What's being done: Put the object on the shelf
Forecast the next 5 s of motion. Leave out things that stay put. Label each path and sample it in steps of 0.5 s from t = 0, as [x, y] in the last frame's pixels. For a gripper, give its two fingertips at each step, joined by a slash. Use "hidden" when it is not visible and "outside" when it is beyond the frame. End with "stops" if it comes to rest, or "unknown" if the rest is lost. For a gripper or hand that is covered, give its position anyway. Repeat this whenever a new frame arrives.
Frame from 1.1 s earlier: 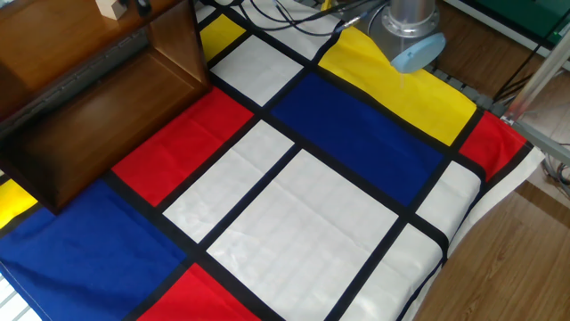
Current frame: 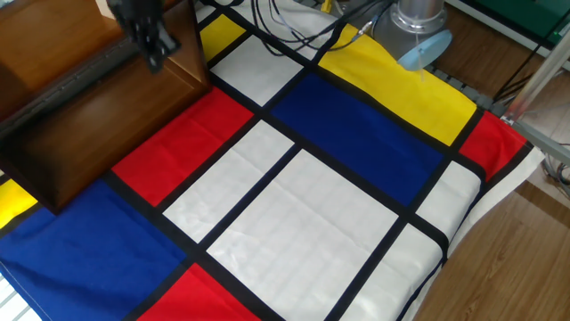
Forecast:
gripper: [158, 67]/[158, 66] [157, 84]/[157, 84] [166, 88]/[166, 88] [170, 92]/[170, 91] [177, 116]/[177, 116] [184, 149]/[183, 148] [189, 159]/[189, 158] [194, 158]/[194, 158] [196, 157]/[196, 156] [194, 147]/[194, 147] [193, 141]/[193, 141]

